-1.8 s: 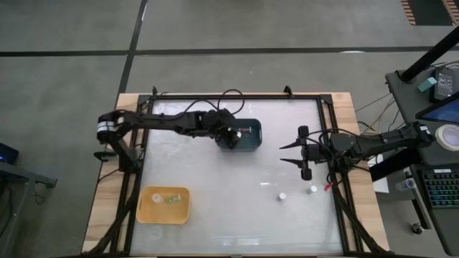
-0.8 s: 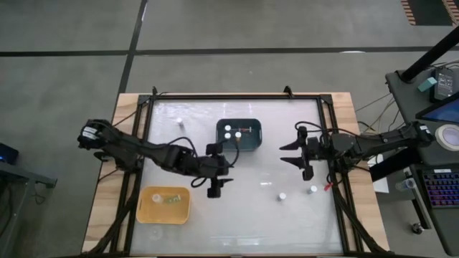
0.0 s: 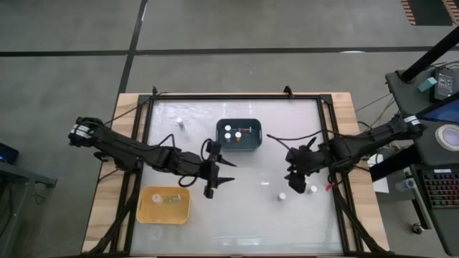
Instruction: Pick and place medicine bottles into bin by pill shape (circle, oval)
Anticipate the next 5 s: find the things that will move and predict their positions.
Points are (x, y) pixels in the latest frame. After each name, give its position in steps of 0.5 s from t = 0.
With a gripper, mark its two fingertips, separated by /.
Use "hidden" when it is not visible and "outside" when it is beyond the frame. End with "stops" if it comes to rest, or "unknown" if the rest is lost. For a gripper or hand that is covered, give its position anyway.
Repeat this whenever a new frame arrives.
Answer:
robot's left gripper: (236, 166)/(234, 177) (218, 162)/(217, 173) (213, 161)/(212, 172) stops
robot's right gripper: (285, 178)/(287, 172) (295, 190)/(300, 185) (284, 197)/(293, 190) (280, 199)/(291, 190) (278, 202)/(287, 193) (279, 200)/(285, 194) (281, 199)/(284, 196) (276, 190)/(279, 186) (260, 164)/(263, 160) (256, 142)/(259, 138) (252, 133)/(255, 129)

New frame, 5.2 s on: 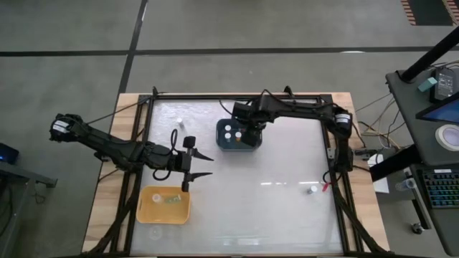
robot's right gripper: (254, 130)/(256, 126) (254, 133)/(255, 129) (252, 132)/(253, 128) (251, 133)/(253, 128) (251, 134)/(254, 126) (249, 136)/(252, 128) (245, 149)/(248, 140) (236, 167)/(237, 157) (247, 180)/(247, 171) (279, 190)/(283, 183) (303, 193)/(310, 187)

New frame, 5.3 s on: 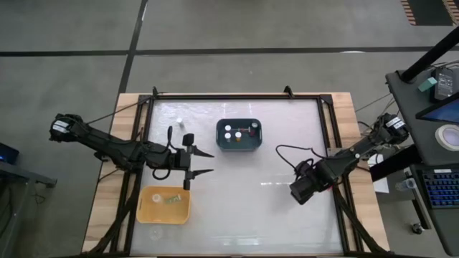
robot's right gripper: (307, 192)/(314, 186) (311, 193)/(318, 187) (311, 193)/(316, 189) (311, 193)/(315, 190) (302, 190)/(305, 186) (277, 175)/(280, 171) (256, 159)/(258, 154) (255, 140)/(256, 135) (252, 138)/(254, 134) (251, 141)/(252, 137) (251, 142)/(252, 135)

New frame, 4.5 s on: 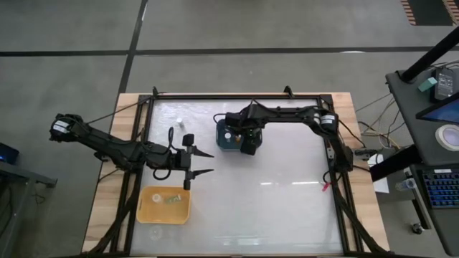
robot's left gripper: (214, 157)/(213, 168) (214, 157)/(213, 168) (214, 157)/(213, 168) (214, 157)/(213, 168) (214, 155)/(214, 166) (214, 155)/(214, 166) (212, 151)/(214, 161) (208, 138)/(212, 145) (193, 126)/(200, 130) (180, 122)/(188, 124) (180, 121)/(187, 124)
robot's right gripper: (251, 141)/(252, 137) (251, 142)/(252, 135) (250, 138)/(253, 130) (243, 150)/(246, 141) (245, 159)/(246, 150) (259, 156)/(259, 146) (272, 155)/(272, 145) (276, 158)/(275, 147) stops

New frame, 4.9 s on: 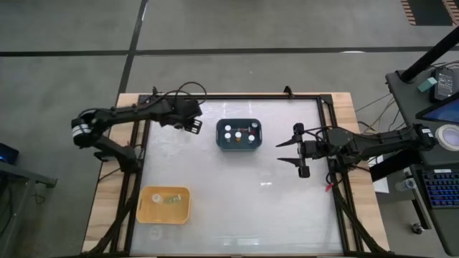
robot's left gripper: (180, 120)/(188, 123) (176, 118)/(184, 122) (175, 117)/(182, 120) (175, 117)/(183, 120) (175, 119)/(183, 121) (175, 119)/(183, 122) (176, 119)/(182, 122) (178, 120)/(182, 121) (186, 122)/(189, 124) (197, 148)/(200, 151) (193, 196)/(195, 199)

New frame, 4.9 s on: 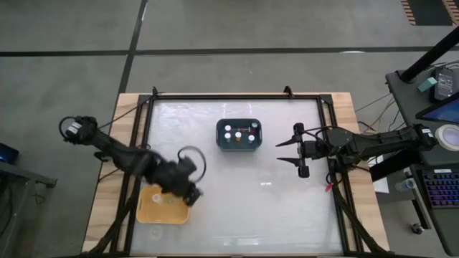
small white-capped medicine bottle: hidden hidden hidden hidden (232, 156) (235, 156) (236, 156) (236, 156) (236, 157) (243, 158) (248, 152)
robot's left gripper: (196, 184)/(198, 188) (168, 221)/(170, 226) (164, 217)/(166, 222) (202, 175)/(203, 180) (233, 153)/(233, 158) (237, 151)/(237, 157) (237, 152)/(237, 157) (236, 151)/(238, 158) (236, 149)/(237, 161) (228, 154)/(230, 167) (219, 150)/(220, 163)
robot's right gripper: (277, 158)/(276, 147) (277, 158)/(276, 147) (277, 158)/(275, 147) (265, 161)/(263, 151) (257, 163)/(255, 153) (243, 163)/(242, 152) (240, 159)/(239, 153) (240, 158)/(240, 154) (240, 159)/(240, 154) (246, 162)/(246, 158) (266, 159)/(266, 155)

